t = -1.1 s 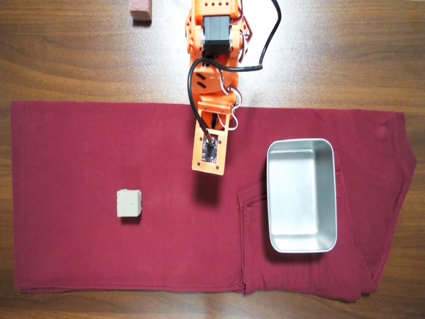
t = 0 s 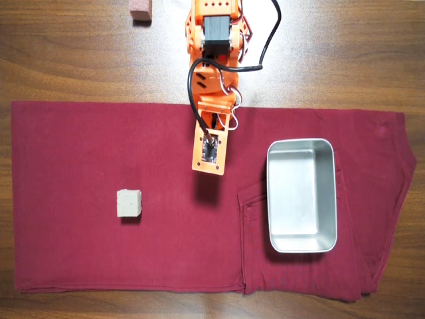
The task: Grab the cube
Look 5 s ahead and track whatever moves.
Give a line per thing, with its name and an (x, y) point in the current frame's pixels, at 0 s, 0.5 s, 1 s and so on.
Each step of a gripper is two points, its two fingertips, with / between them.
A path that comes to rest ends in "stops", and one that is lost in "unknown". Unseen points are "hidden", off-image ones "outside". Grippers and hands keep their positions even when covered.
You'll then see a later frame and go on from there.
beige cube: (129, 203) (129, 203) (129, 203) (129, 203) (128, 201) (126, 196) hidden hidden hidden (285, 210) (285, 210)
orange robot gripper: (207, 157)/(212, 158) (209, 158)/(214, 159) (147, 201)/(186, 218) (106, 192)/(140, 223) (118, 194)/(143, 223) (146, 192)/(165, 204) (268, 205)/(291, 204) (275, 220)/(299, 220) (247, 223)/(263, 224) (212, 167)/(219, 168) (205, 156)/(211, 157)

